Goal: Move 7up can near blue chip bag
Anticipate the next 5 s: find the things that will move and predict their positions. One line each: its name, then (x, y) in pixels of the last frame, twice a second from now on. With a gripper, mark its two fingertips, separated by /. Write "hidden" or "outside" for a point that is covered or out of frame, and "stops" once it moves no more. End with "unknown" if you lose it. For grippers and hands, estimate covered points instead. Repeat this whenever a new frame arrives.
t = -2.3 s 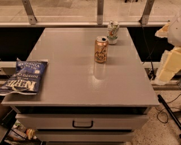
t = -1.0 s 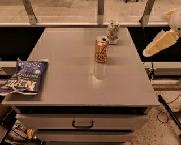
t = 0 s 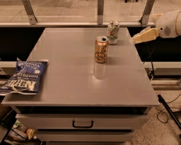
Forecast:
robot gripper with yellow fingers: (132, 41)/(151, 18) (128, 41)/(146, 20) (124, 41)/(141, 22) (118, 40)/(136, 23) (114, 39)/(131, 24) (110, 39)/(127, 26) (108, 38)/(123, 26) (106, 37)/(119, 25) (104, 35)/(115, 25) (104, 33)/(111, 27) (104, 32)/(110, 27)

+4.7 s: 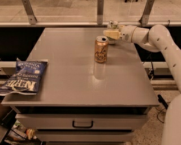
white and green 7up can: (113, 33) (112, 33) (112, 33) (114, 30) (117, 26) (120, 22) (122, 20) (120, 16) (116, 15) (110, 16) (103, 23)
robot gripper with yellow fingers: (104, 33)/(110, 27) (104, 32)/(110, 27) (104, 32)/(109, 27) (106, 29)/(111, 25) (109, 26)/(114, 21) (112, 22)/(118, 17) (114, 19)/(120, 14) (111, 17)/(118, 10) (106, 15)/(113, 8) (99, 17)/(107, 8) (92, 24)/(100, 14)

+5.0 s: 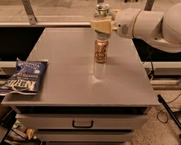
white and green 7up can: (103, 23) (96, 27) (89, 31) (84, 37) (77, 44) (71, 53) (68, 61) (66, 65) (65, 65) stops
robot gripper with yellow fingers: (92, 24)/(100, 14) (85, 29)/(94, 18) (78, 34)/(87, 22) (73, 39)/(82, 28) (66, 46)/(75, 36) (60, 54)/(69, 44) (57, 63)/(65, 52) (55, 67)/(63, 57) (55, 67)/(63, 57) (54, 68)/(63, 57) (53, 68)/(62, 58)

